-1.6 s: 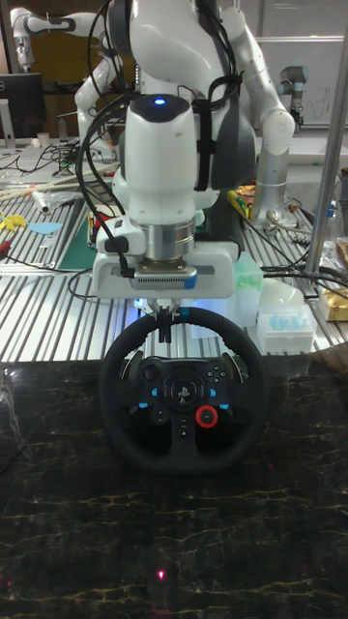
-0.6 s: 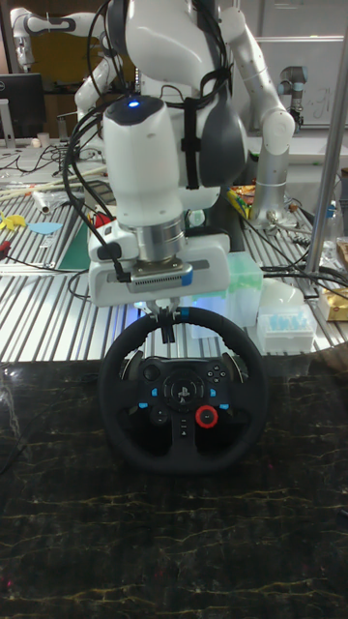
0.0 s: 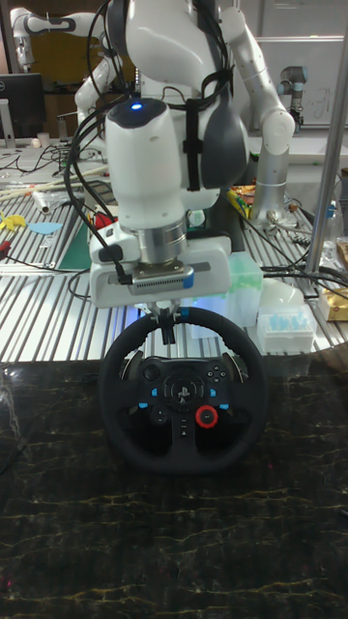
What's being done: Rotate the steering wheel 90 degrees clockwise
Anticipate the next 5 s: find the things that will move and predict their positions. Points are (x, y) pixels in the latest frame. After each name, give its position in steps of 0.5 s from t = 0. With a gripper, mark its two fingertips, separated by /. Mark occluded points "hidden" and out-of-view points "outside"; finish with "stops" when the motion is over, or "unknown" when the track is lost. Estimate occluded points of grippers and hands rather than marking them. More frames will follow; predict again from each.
robot gripper: (165, 344)/(172, 344) (166, 346)/(173, 345) (166, 347)/(173, 347) (164, 348)/(171, 348) (163, 349)/(170, 348) (164, 350)/(171, 349) (165, 351)/(172, 351) (166, 349)/(173, 348) (168, 343)/(175, 343) stops

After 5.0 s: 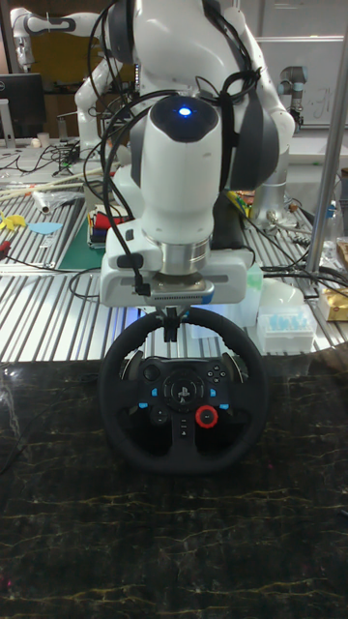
robot gripper: (167, 342)/(174, 342) (171, 351)/(178, 351) (176, 361)/(183, 361) (185, 371)/(192, 370) (199, 377)/(206, 377) (201, 400)/(209, 400) (203, 421)/(210, 420) (203, 430)/(210, 429) (204, 436)/(211, 435) stops

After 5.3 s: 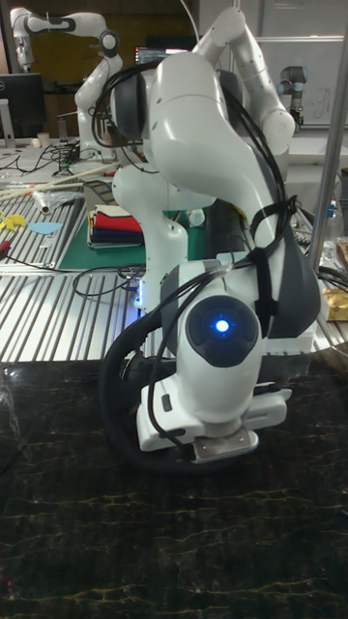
robot gripper: (203, 438)/(210, 437) (202, 438)/(210, 436) (201, 437)/(208, 435) (196, 437)/(203, 435) (189, 436)/(196, 435) (185, 435)/(192, 433) (182, 433)/(189, 431) (180, 433)/(188, 431) (182, 434)/(189, 433) stops

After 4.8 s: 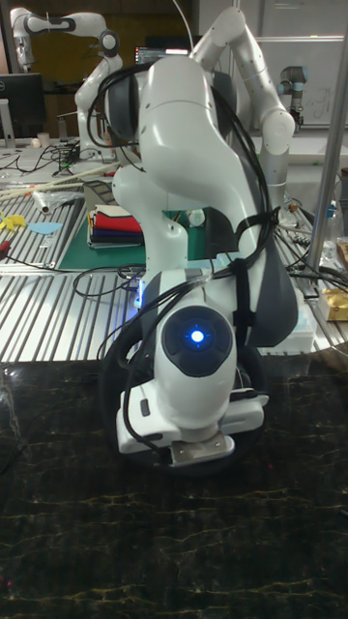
robot gripper: (184, 437)/(191, 435) (179, 433)/(186, 432) (175, 430)/(182, 429) (170, 426)/(177, 425) (165, 423)/(172, 423) (160, 420)/(167, 420) (158, 424)/(165, 425) (155, 425)/(162, 425) (151, 423)/(158, 423) (145, 421)/(152, 421) (137, 416)/(144, 417)

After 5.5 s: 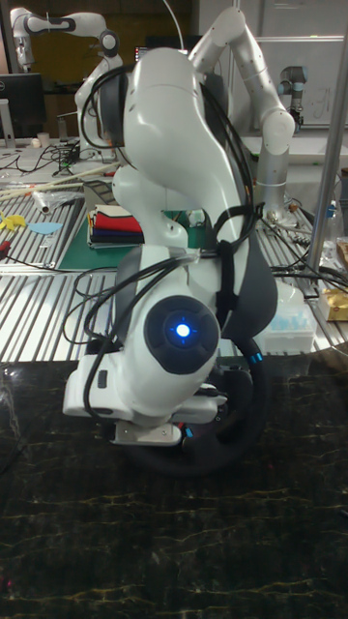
robot gripper: (126, 409)/(133, 410) (148, 413)/(155, 413) (170, 417)/(177, 416) (191, 420)/(198, 419) (203, 421)/(210, 420) (215, 422)/(222, 421) (223, 422)/(230, 420) (225, 420)/(232, 418) (226, 419)/(233, 416) (224, 420)/(231, 418) (222, 422)/(229, 420)

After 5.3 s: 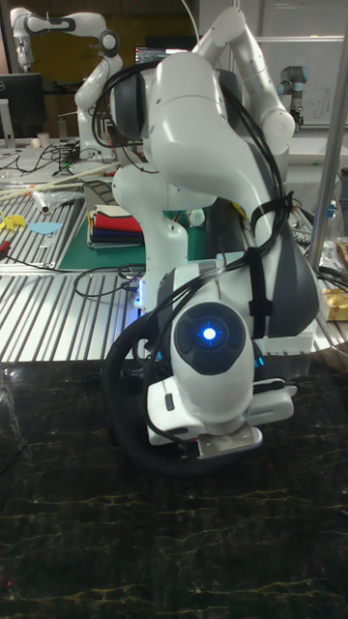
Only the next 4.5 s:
robot gripper: (221, 423)/(228, 421) (217, 424)/(224, 422) (214, 425)/(221, 424) (212, 426)/(219, 425) (214, 428)/(221, 427) (215, 428)/(222, 427) (214, 428)/(221, 427) (212, 428)/(219, 427) (209, 428)/(216, 427) (207, 428)/(214, 427)

